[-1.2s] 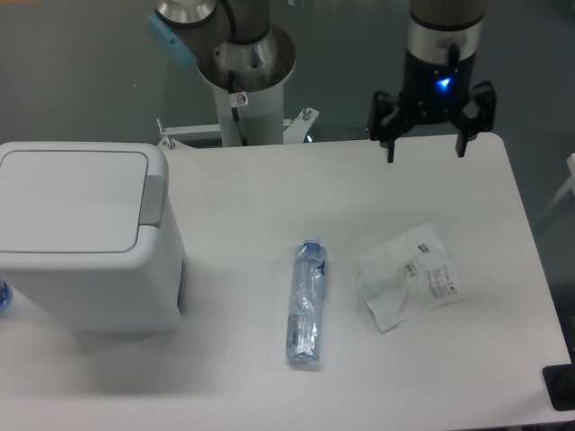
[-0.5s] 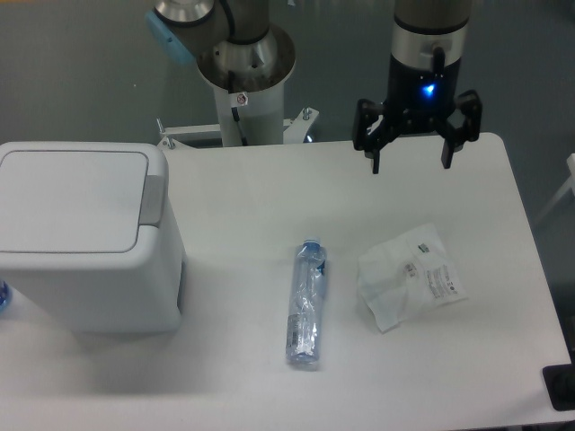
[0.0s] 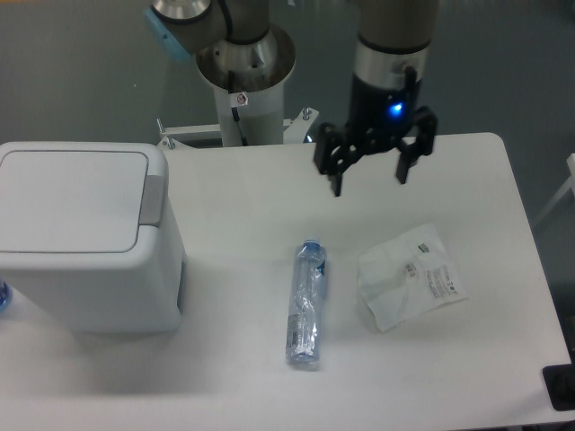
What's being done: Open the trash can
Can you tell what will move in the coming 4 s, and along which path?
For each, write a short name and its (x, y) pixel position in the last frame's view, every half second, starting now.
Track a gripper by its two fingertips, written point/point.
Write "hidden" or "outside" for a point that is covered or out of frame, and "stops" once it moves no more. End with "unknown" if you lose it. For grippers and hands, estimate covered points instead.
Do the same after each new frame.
white trash can lid: (70, 201) (70, 201) (70, 201) (70, 201) (70, 201) (70, 201) (70, 201) (70, 201) (18, 177)
gripper: (400, 180)/(341, 192) (314, 197)/(256, 208) (263, 195)/(200, 200) (228, 200)/(161, 199) (229, 202)/(163, 202) (228, 207)/(164, 206) stops

